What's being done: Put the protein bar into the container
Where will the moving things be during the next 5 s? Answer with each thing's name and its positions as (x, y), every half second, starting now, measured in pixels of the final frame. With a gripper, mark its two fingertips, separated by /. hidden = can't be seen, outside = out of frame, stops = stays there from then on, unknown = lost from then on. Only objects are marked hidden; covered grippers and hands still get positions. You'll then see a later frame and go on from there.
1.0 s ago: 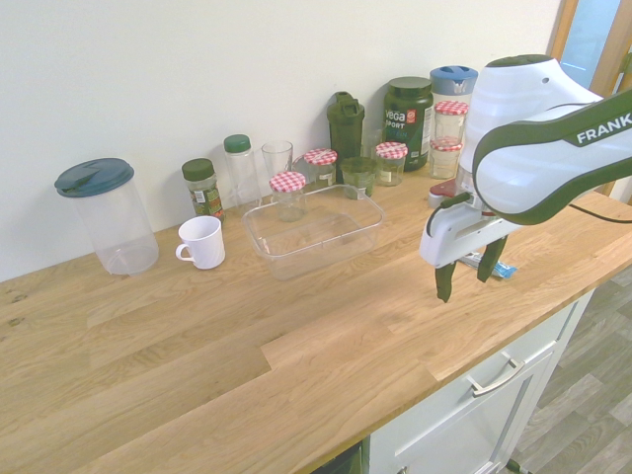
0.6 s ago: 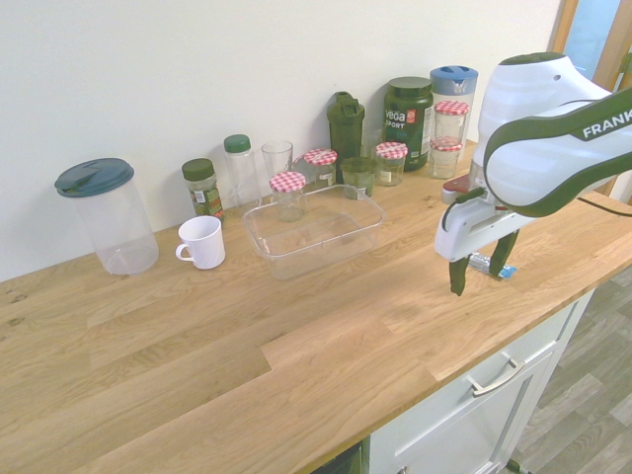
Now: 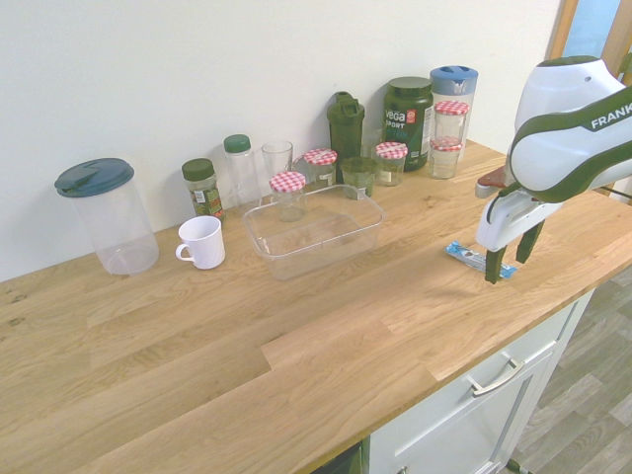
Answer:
blue wrapped protein bar: (481, 261) (481, 261) (481, 261) (481, 261) (473, 260) (461, 258) (430, 246) (376, 223) (350, 211) (347, 218) (338, 229)
robot gripper: (492, 283)/(520, 263) (487, 280)/(512, 259) (484, 280)/(509, 260) (477, 272)/(492, 258) (467, 267)/(479, 256) (456, 266)/(467, 255) (425, 253)/(437, 242) (370, 231)/(383, 220) (344, 219)/(357, 209) (341, 226)/(353, 216) (333, 236)/(345, 226)

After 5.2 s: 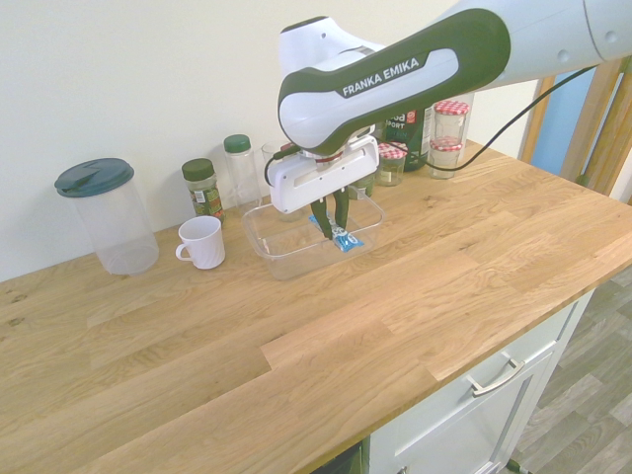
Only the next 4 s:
blue wrapped protein bar: (335, 232) (332, 236) (326, 224) (321, 225) (316, 229) (312, 232) (309, 234) (309, 237) (310, 240)
robot gripper: (330, 239)/(342, 229) (327, 242)/(338, 233) (321, 231)/(332, 222) (317, 233)/(327, 224) (313, 238)/(323, 228) (308, 240)/(318, 231) (305, 241)/(315, 233) (303, 238)/(316, 229) (300, 231)/(320, 221)

